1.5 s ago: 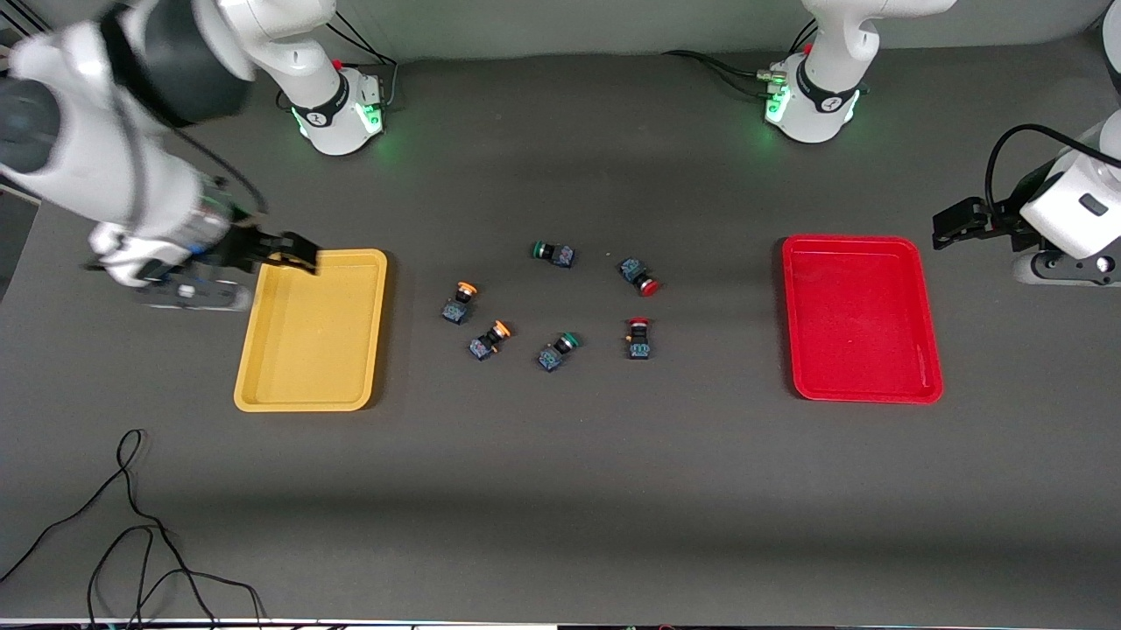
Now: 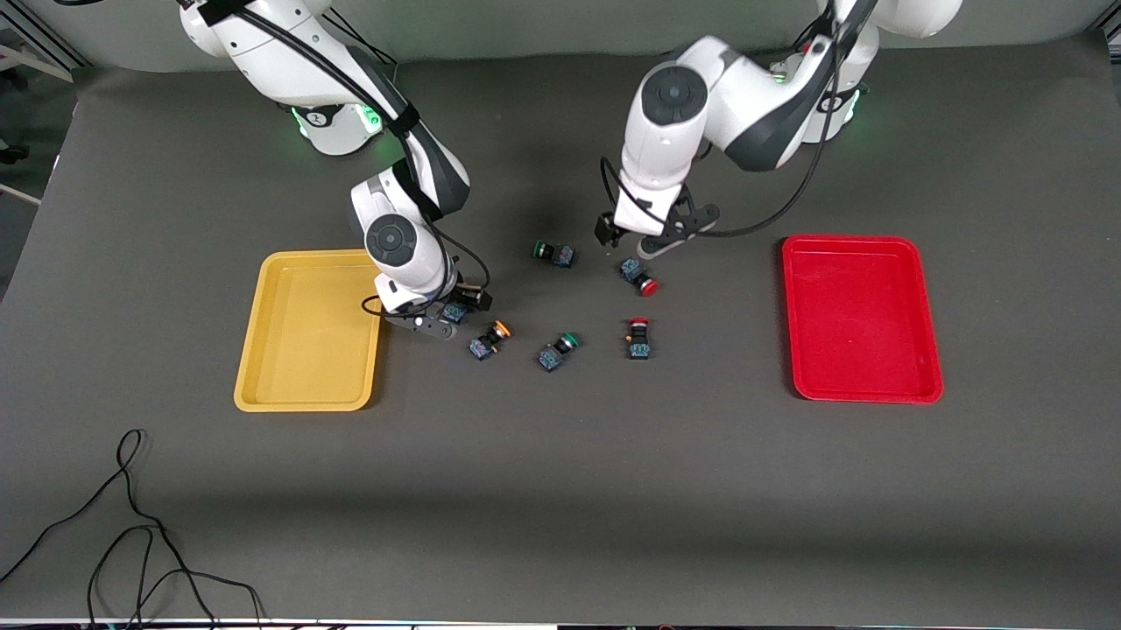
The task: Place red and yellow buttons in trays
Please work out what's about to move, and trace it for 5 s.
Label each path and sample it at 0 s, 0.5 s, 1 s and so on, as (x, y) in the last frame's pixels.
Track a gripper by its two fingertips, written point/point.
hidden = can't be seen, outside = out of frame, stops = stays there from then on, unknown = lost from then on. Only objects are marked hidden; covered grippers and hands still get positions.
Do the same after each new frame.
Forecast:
yellow push button: (459, 303) (459, 303) (411, 316) (335, 327) (310, 333) stops
red push button: (638, 277) (638, 277) (638, 277) hidden hidden hidden (830, 304) stops
robot's left gripper: (613, 243)/(658, 220) (619, 271)/(657, 251) (624, 285)/(653, 269) (633, 293)/(650, 283) (687, 283)/(709, 275) (824, 275)/(849, 272) (824, 305)/(846, 306) (843, 311)/(893, 313) (838, 311)/(894, 310) (681, 328)/(734, 326) (631, 350)/(678, 346)
robot's right gripper: (439, 295)/(479, 306) (449, 303)/(467, 308) (426, 308)/(444, 312) (309, 332)/(329, 333) (284, 328)/(320, 329) (349, 345)/(392, 349) (446, 345)/(488, 361) (448, 348)/(488, 367) (463, 342)/(502, 361) (473, 341)/(502, 355) (478, 345)/(496, 354)

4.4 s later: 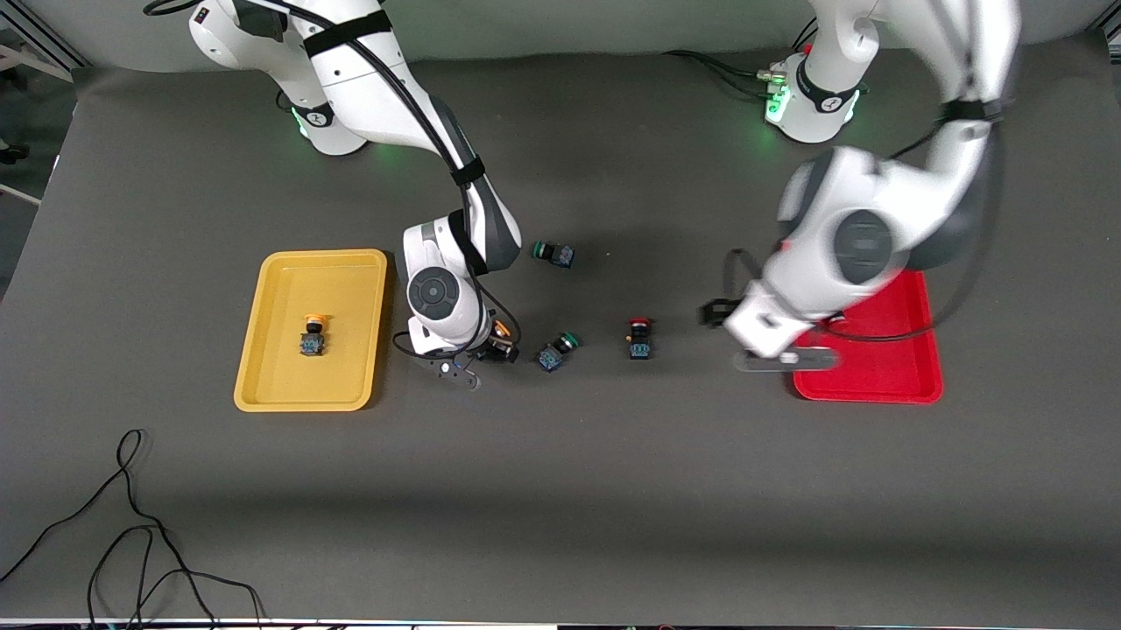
yellow push button: (489, 340) (489, 340) (409, 318) (336, 302) (333, 303) (350, 310) stops
red push button: (639, 340) hidden hidden hidden hidden hidden (889, 289) (892, 306) (894, 318) stops
robot's left gripper: (711, 324)/(765, 323) (634, 348)/(681, 344) (622, 346)/(667, 343) (621, 344)/(663, 341) (634, 347)/(650, 344) (703, 327)/(722, 324) (905, 300)/(925, 300) (891, 320)/(908, 321) (894, 319)/(935, 323) (958, 293)/(1020, 297) (960, 245)/(1031, 254)
robot's right gripper: (470, 339)/(505, 356) (479, 345)/(497, 354) (411, 329)/(433, 337) (315, 306)/(338, 311) (327, 302)/(349, 307) (311, 304)/(352, 312) (265, 305)/(312, 307) (176, 257)/(231, 252) (119, 218)/(177, 210) (128, 210)/(186, 203) (113, 208)/(177, 203)

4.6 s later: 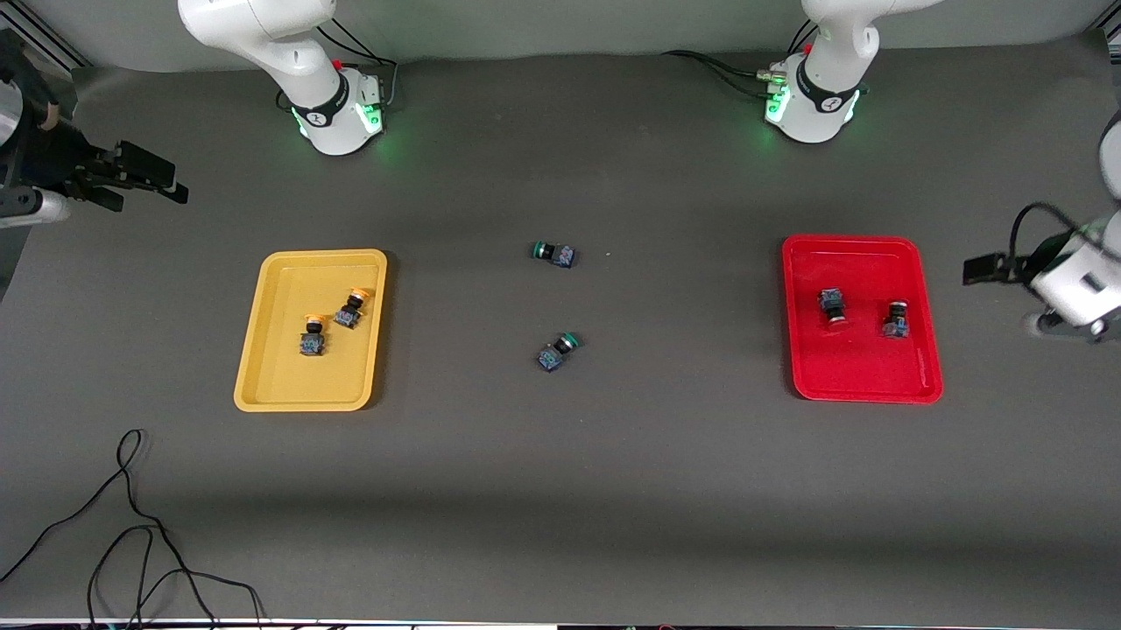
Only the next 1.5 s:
robot's left gripper: (969, 277)/(1035, 282) (944, 243)/(1017, 251) stops
robot's right gripper: (125, 206)/(184, 199) (118, 215)/(181, 209) (104, 217)/(167, 214) (105, 218)/(168, 213)

